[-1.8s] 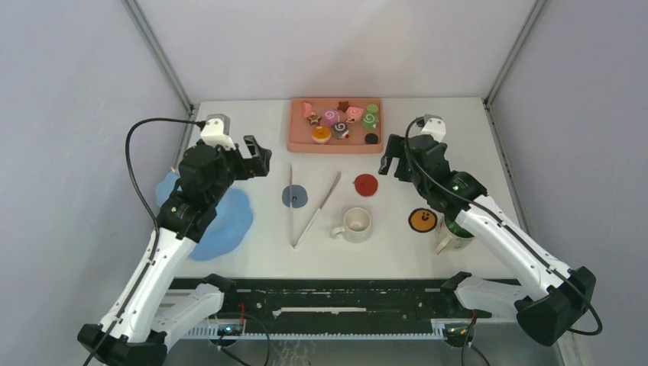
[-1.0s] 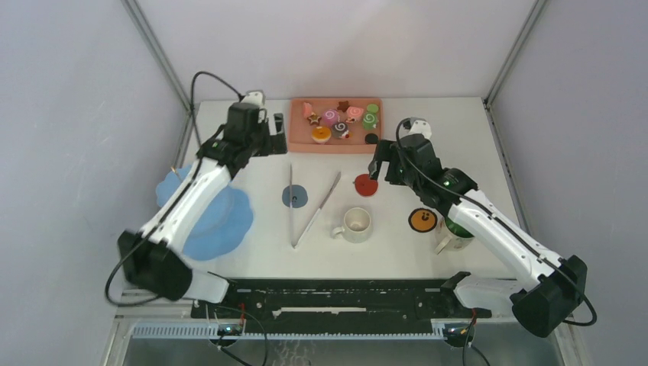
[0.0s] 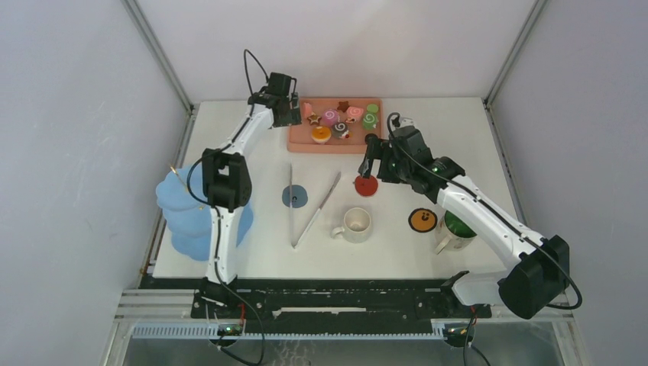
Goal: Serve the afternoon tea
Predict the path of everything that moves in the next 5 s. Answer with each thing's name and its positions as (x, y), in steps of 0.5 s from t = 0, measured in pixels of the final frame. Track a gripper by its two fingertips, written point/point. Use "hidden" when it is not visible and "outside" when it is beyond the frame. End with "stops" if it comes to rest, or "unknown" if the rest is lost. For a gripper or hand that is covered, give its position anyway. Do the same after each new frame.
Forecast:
salmon pastry tray: (335, 125) (335, 125) (335, 126) (334, 132) (335, 138) stops
blue tiered cake stand: (205, 212) (205, 212) (205, 212) (205, 212) (205, 212) (205, 212) (205, 212) (205, 212) (216, 202) (229, 185) (233, 169)
chocolate swirl roll cake: (341, 130) (341, 130) (341, 131) (341, 137) (342, 143) stops
round orange pastry: (321, 134) (321, 134) (321, 135) (320, 142) (321, 148) stops
round black cookie: (372, 139) (372, 139) (372, 139) (371, 146) (372, 152) (374, 154) hidden hidden hidden hidden hidden
robot's left gripper: (273, 126)/(295, 123) (283, 137)/(291, 136) (289, 139)/(291, 139) (287, 147)/(288, 147) (290, 153)/(291, 153) (278, 136)/(292, 135) (203, 134)/(233, 126) (163, 179)/(190, 163) (178, 165)/(178, 165) (201, 139)/(201, 139) (206, 118)/(206, 118)
robot's right gripper: (361, 170)/(389, 173) (361, 175)/(389, 179) (362, 176)/(389, 180) (364, 179)/(392, 182) (364, 181)/(393, 185) (363, 181)/(391, 184) (356, 179)/(383, 180) (353, 181)/(380, 181) (353, 181)/(381, 181) (353, 183)/(381, 183) (339, 188)/(366, 187)

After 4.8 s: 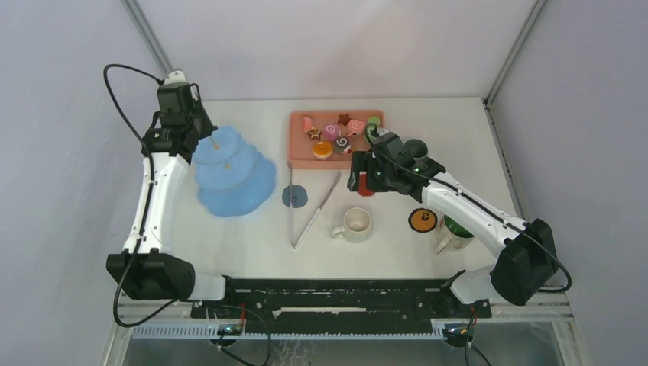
blue tiered cake stand: (232, 171) (236, 166) (240, 160) stops
metal tongs: (306, 206) (306, 206) (306, 206) (306, 206) (305, 211) (304, 221) (299, 230) stops
robot's left gripper: (205, 124)/(205, 124) (202, 115)/(219, 106) (198, 129)/(219, 120) (235, 159)/(255, 154) (238, 159)/(258, 154) (242, 159)/(262, 155) (242, 158)/(263, 155) (239, 160)/(261, 155) (215, 161)/(242, 154) stops
robot's right gripper: (348, 186)/(376, 186) (297, 191)/(325, 187) (297, 202)/(322, 203) (310, 205)/(329, 209) (321, 207)/(321, 207) (323, 207)/(323, 207) (306, 214)/(309, 213) (301, 213)/(324, 201) (300, 240)/(322, 224) (294, 242)/(316, 226) (297, 247)/(319, 231)

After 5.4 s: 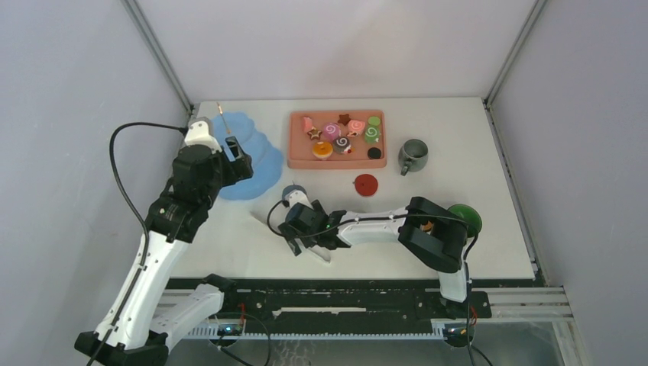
metal tongs: (299, 228) (299, 225) (301, 217) (328, 177) (358, 169) (365, 162) (359, 155) (358, 155) (358, 156) (358, 166) (357, 163)
robot's left gripper: (222, 164)/(249, 157) (224, 164)/(250, 158) (223, 164)/(250, 157) (216, 151)/(243, 144) (235, 151)/(260, 146) stops
robot's right gripper: (294, 244)/(316, 228) (298, 237)/(309, 229) (303, 223)/(303, 223) (328, 173)/(328, 173) (361, 172)/(361, 172) (363, 161)/(368, 160) (362, 159)/(371, 157) (359, 156)/(371, 152) (355, 155)/(367, 152) (358, 167)/(370, 164) (359, 166)/(371, 163)

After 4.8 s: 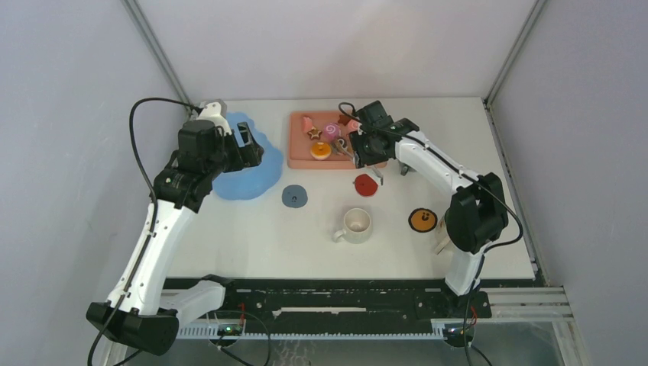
metal tongs: (357, 163) (357, 164) (358, 163) (359, 162) (359, 161) (357, 162) (355, 157) (356, 151) (332, 139) (293, 130) (275, 128)
chocolate swirl roll cake: (342, 146) (341, 146) (340, 148) (340, 148) (339, 148) (339, 147) (339, 142) (338, 132) (306, 116) (261, 106) (248, 107)
robot's left gripper: (236, 154)/(261, 149) (236, 154)/(261, 149) (236, 154)/(261, 149) (237, 154)/(263, 150) (237, 154)/(263, 150) (237, 153)/(263, 149) (236, 153)/(262, 149) (219, 145)/(246, 138) (177, 146)/(200, 129) (184, 143)/(199, 125) (174, 132)/(191, 114)
robot's right gripper: (359, 166)/(371, 162) (359, 168)/(372, 165) (360, 167)/(372, 164) (360, 166)/(373, 162) (360, 163)/(373, 159) (357, 169)/(370, 164) (359, 163)/(363, 162) (361, 157)/(364, 156) (344, 151)/(350, 148) (298, 140)/(304, 136) (280, 137)/(286, 133)

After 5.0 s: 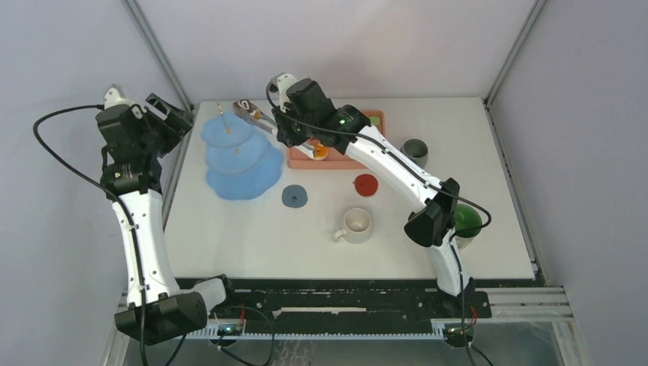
metal tongs: (274, 128) (265, 127) (264, 131) (263, 134) (261, 137) (289, 169) (299, 179) stops
chocolate swirl roll cake: (248, 107) (239, 105) (237, 109) (235, 113) (233, 117) stops
robot's left gripper: (175, 132)/(191, 114) (178, 131)/(195, 113) (179, 130)/(196, 113) (181, 130)/(197, 113) (181, 129)/(197, 112) (182, 128)/(199, 112) (198, 128)/(218, 116) (214, 148)/(236, 139) (222, 159)/(243, 152) stops
robot's right gripper: (280, 137)/(286, 133) (272, 136)/(278, 132) (265, 146)/(270, 141) (262, 147)/(273, 139) (260, 145)/(273, 135) (265, 141)/(277, 131) (295, 157)/(308, 150) (305, 167)/(320, 165) (296, 173)/(312, 173) (295, 170)/(308, 168) (303, 177)/(309, 176)

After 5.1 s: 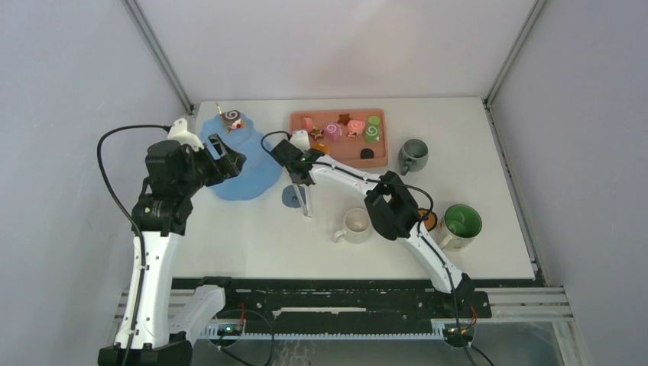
metal tongs: (299, 179) (301, 182) (308, 196) (305, 222) (302, 221) (301, 220) (302, 217) (316, 192) (360, 151) (383, 159) (381, 163)
robot's right gripper: (305, 177)/(308, 176) (310, 176)/(310, 176) (312, 188)/(312, 188) (307, 220)/(312, 217) (297, 225)/(316, 213) (299, 239)/(317, 225) (301, 229)/(307, 225) (316, 188)/(318, 186) (358, 157)/(365, 155) (377, 161)/(389, 160) (376, 165)/(390, 164)

